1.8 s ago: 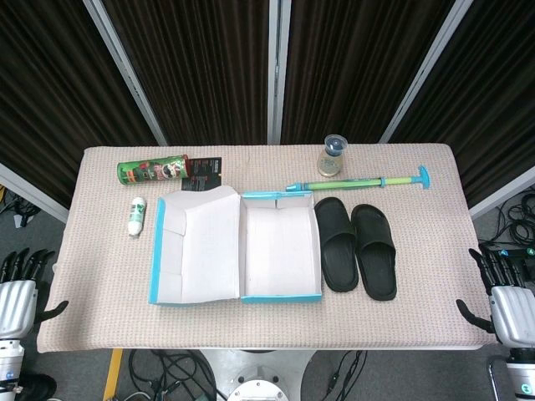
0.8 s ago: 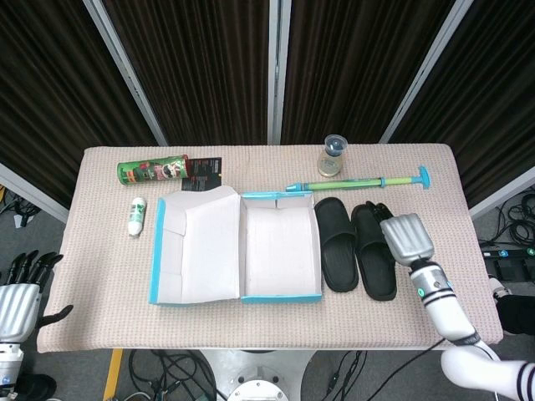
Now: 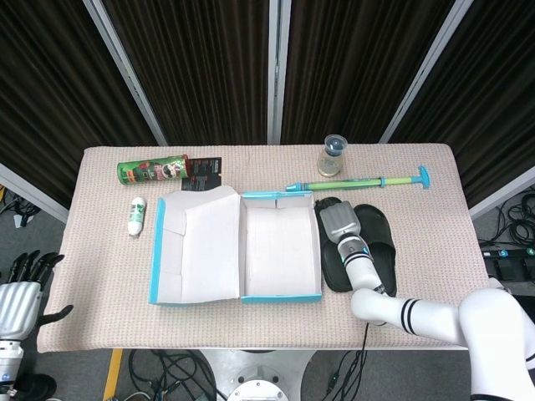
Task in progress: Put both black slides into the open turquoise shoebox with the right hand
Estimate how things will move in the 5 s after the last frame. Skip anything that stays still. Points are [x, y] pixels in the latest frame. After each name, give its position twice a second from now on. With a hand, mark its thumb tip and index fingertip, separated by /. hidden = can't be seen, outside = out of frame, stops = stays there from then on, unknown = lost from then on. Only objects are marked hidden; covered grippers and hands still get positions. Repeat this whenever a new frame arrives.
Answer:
black slide sandal: [337, 244] [337, 244] [337, 240] [346, 227] [332, 221] [281, 231] [252, 237] [246, 239] [249, 246] [251, 250] [251, 251]
right robot hand: [334, 236]/[317, 207] [336, 236]/[323, 209] [338, 231]/[325, 203] [352, 219]/[341, 188] [347, 215]/[332, 177] [296, 223]/[283, 187] [268, 229]/[256, 194] [261, 232]/[250, 198] [264, 239]/[254, 206] [266, 243]/[254, 211] [268, 248]/[253, 207]

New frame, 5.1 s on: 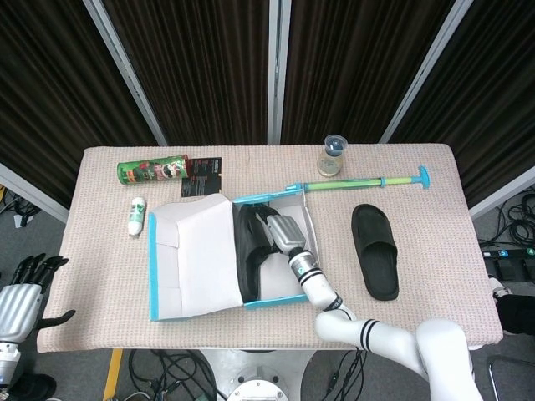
left robot hand: [75, 311]/[69, 259] [76, 310]/[70, 258] [79, 308]/[74, 256] [79, 308]/[74, 256] [78, 309]/[73, 257] [78, 309]/[73, 258] [78, 308]/[73, 257] [82, 306]/[79, 255] stops
right robot hand: [268, 249]/[253, 206] [270, 251]/[256, 199] [275, 250]/[259, 205] [264, 262]/[241, 231] [251, 270]/[225, 245] [255, 269]/[232, 242] [284, 251]/[266, 216] [374, 241]/[362, 189] [373, 241]/[366, 208] [368, 241]/[358, 210] [369, 241]/[360, 209]

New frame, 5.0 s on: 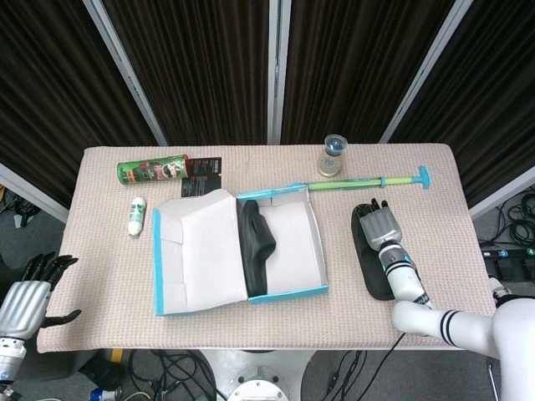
black slide sandal: [375, 252] [377, 256] [369, 246] [374, 229] [307, 237] [284, 234] [280, 240] [282, 240] [285, 243] stops
right robot hand: [369, 241]/[360, 209] [369, 243]/[357, 215] [370, 238]/[359, 206] [390, 220]/[370, 180] [321, 225]/[302, 191] [298, 225]/[282, 190] [294, 234]/[280, 197] [296, 246]/[276, 200] [293, 255]/[272, 206] [287, 256]/[272, 213] [284, 258]/[263, 219]

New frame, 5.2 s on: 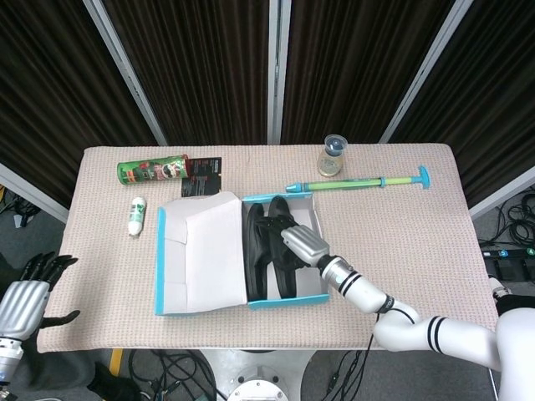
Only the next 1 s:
right robot hand: [283, 259]/[257, 221] [284, 260]/[261, 224] [302, 244]/[286, 203]

